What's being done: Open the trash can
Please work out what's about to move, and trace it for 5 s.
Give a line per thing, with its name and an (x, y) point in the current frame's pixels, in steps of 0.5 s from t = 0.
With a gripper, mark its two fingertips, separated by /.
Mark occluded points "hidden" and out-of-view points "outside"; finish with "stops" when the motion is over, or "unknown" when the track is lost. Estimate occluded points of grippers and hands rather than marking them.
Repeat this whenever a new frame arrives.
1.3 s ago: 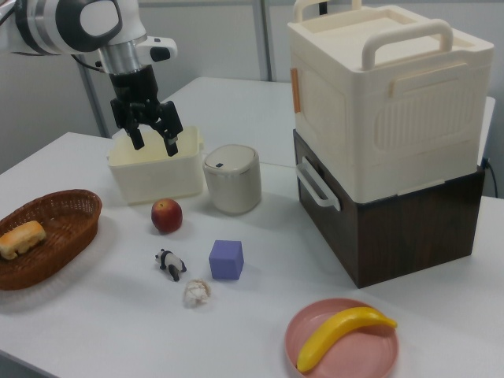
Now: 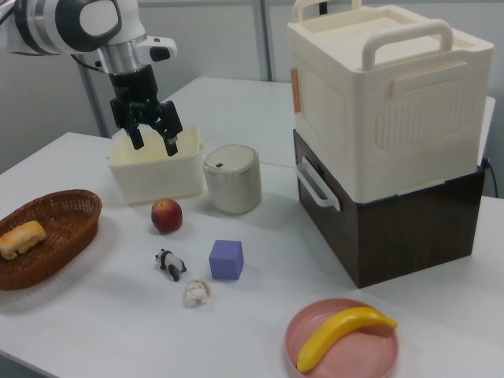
gripper: (173, 154)/(141, 148) (173, 154)/(141, 148) (171, 156)/(143, 151) (159, 155)/(158, 155) (184, 146)/(184, 146) (216, 147)/(216, 147) (221, 151)/(221, 151) (220, 157)/(220, 157) (222, 161)/(221, 161) stops

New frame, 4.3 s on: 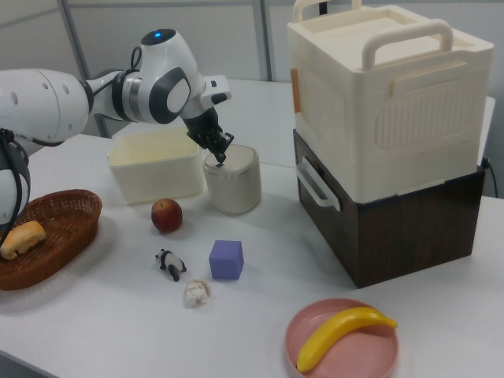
cream trash can lid: (231, 158) (231, 158) (231, 158) (231, 158) (231, 158) (231, 158) (231, 155) (233, 146) (236, 134) stops
gripper: (223, 161)/(222, 161) (222, 163)/(222, 163) (222, 164)/(222, 164) (225, 163)/(225, 163) (225, 163)/(224, 163) (225, 163)/(225, 163) (226, 162)/(225, 162) (218, 121)/(213, 120) (192, 139)/(164, 132) (175, 140)/(145, 132) (173, 143)/(144, 134)

